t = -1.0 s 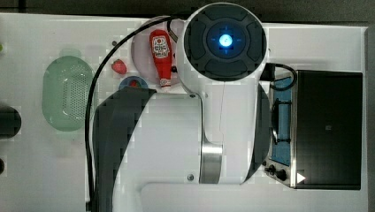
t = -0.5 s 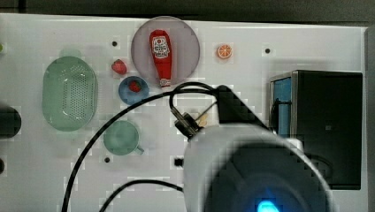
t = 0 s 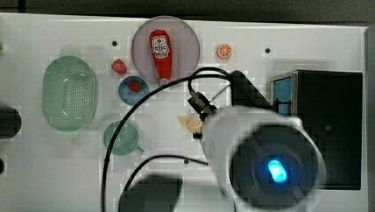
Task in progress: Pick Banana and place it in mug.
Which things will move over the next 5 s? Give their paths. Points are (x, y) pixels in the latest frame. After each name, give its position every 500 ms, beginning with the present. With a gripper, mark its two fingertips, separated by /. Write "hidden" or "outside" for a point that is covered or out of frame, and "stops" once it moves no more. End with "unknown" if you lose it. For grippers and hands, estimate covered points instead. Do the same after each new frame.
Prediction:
gripper: (231, 139)/(203, 108) (214, 142)/(190, 125) (210, 132)/(187, 120) (207, 127)/(185, 117) (203, 130)/(183, 123) (197, 122)/(187, 118) (198, 131)/(188, 127) (209, 126)/(195, 119) (185, 111)/(169, 102) (128, 130)/(115, 122) (110, 139)/(98, 132)

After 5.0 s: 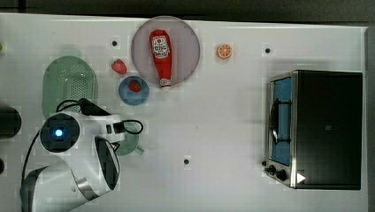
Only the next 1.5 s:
gripper: (110, 139)/(98, 132) (125, 143)/(110, 130) (130, 140)/(111, 121) (134, 129)/(106, 104)

